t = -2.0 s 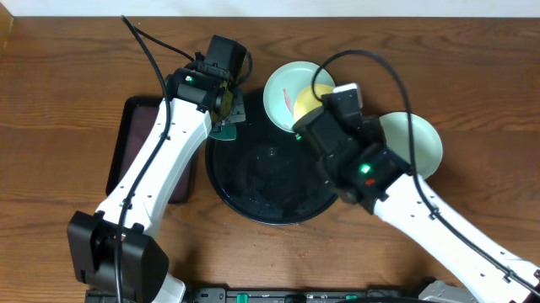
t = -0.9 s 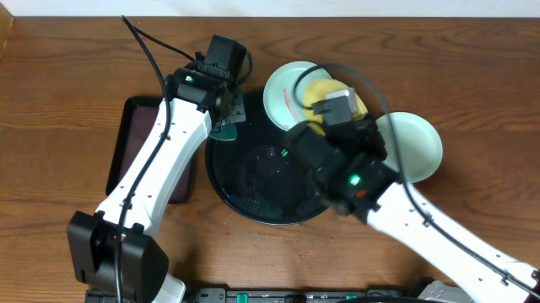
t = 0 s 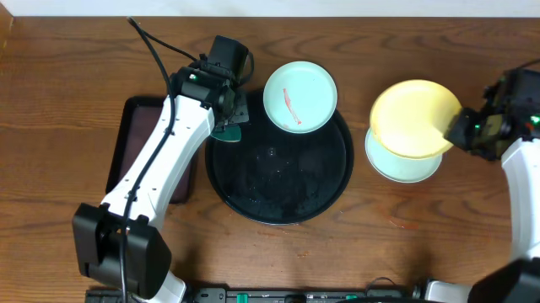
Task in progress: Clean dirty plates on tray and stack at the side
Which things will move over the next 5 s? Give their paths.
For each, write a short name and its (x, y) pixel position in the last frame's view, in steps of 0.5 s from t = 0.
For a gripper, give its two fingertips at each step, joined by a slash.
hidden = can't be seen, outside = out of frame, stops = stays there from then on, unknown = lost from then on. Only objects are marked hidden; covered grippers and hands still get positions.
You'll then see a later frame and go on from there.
yellow plate: (416, 119) (408, 142) (404, 146) stops
mint green plate: (300, 97) (300, 97) (300, 97) (300, 96) (300, 96) (299, 97) (293, 105) (286, 132) (280, 148) stops
green and yellow sponge: (229, 124) (229, 122) (231, 122) (232, 122) (232, 121) (233, 121) (233, 121) (233, 121) (233, 122) (236, 125) (249, 132)
robot's left gripper: (235, 108)/(238, 108) (237, 105)/(239, 105) (238, 105)/(241, 105) (240, 104)/(242, 104) (240, 104)/(242, 103) (240, 104)/(242, 103) (240, 104)/(242, 103) (240, 104)/(242, 103) (240, 104)/(242, 103) (242, 111)/(244, 111) (269, 128)/(271, 128)
robot's right gripper: (455, 134)/(455, 134) (445, 154)/(445, 154) (421, 123)/(431, 128) (348, 68)/(358, 68) (322, 78)/(334, 77) (324, 87)/(327, 87) (327, 93)/(327, 93) (319, 124)/(319, 124) (310, 144)/(322, 143) (315, 149)/(315, 149) (314, 148)/(314, 148)

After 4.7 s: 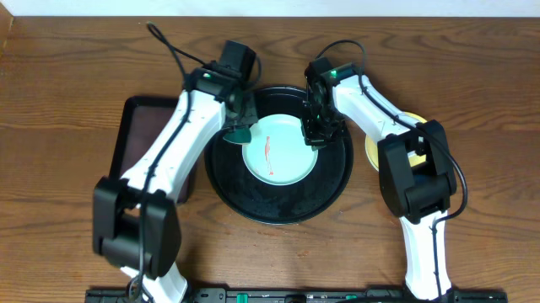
green and yellow sponge: (239, 127) (255, 136) (272, 145) (274, 144) (272, 141) (271, 138) (266, 139) (262, 139) (268, 143) (290, 150) (256, 140)
robot's left gripper: (248, 113)/(250, 112) (275, 141)/(277, 141) (292, 139)/(294, 139) (275, 131)/(277, 131) (300, 151)/(302, 151) (278, 126)/(281, 126) (274, 143)/(276, 142) (288, 124)/(290, 124) (268, 142)/(271, 142) (307, 139)/(308, 139) (263, 130)/(265, 131)

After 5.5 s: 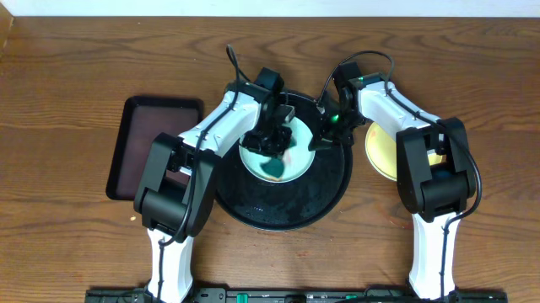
mint green plate: (277, 147) (278, 144) (288, 147) (308, 115) (316, 96) (323, 77) (334, 72) (331, 75) (350, 89) (384, 112) (410, 132)
green and yellow sponge: (278, 160) (258, 127) (232, 120) (233, 122) stops
robot's left gripper: (292, 150)/(294, 150) (269, 116)/(271, 116) (239, 111)/(242, 110) (241, 112)/(243, 112) (242, 112)/(245, 112) stops
robot's right gripper: (312, 149)/(312, 149) (312, 149)/(312, 149) (324, 146)/(324, 146) (346, 111)/(346, 111) (365, 95)/(365, 95) (370, 90)/(370, 90) (372, 87)/(372, 87) (372, 89)/(372, 89) (376, 105)/(376, 105) (428, 129)/(428, 129) (441, 147)/(441, 147)

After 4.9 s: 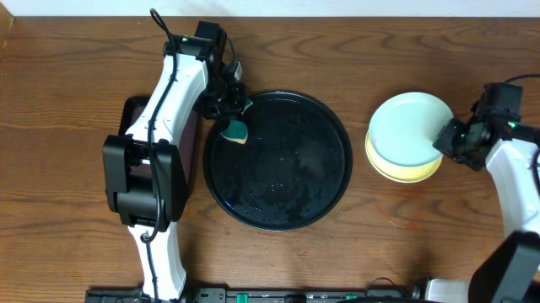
mint green plate: (411, 130) (405, 141) (403, 146) stops
green and yellow sponge: (237, 123) (235, 123) (195, 114) (168, 116) (166, 129) (165, 142) stops
robot's left gripper: (247, 112)/(249, 112) (246, 113)/(248, 112) (201, 97)/(204, 96) (162, 118)/(165, 117) (161, 135)/(174, 133) (160, 139)/(177, 136) (154, 111)/(186, 102) stops
robot's right gripper: (444, 146)/(444, 146) (425, 152)/(435, 159) (410, 122)/(427, 129) (359, 116)/(380, 118) (359, 116)/(381, 118) (359, 118)/(382, 120) (400, 91)/(449, 97) (430, 109)/(489, 117) (434, 105)/(495, 110) (418, 146)/(472, 148) (400, 169)/(448, 169)

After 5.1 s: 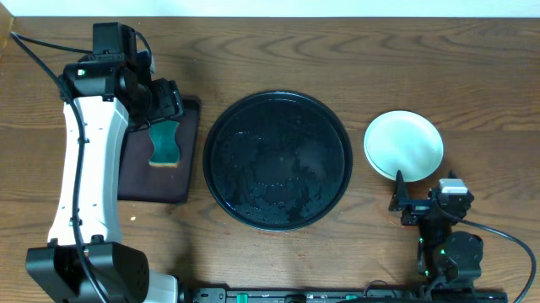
robot's left gripper: (157, 111)/(188, 101) (156, 111)/(188, 101) (157, 111)/(188, 101) (143, 101)/(177, 91) (134, 128)/(172, 123) (151, 166)/(188, 164) (156, 174)/(192, 174) stops

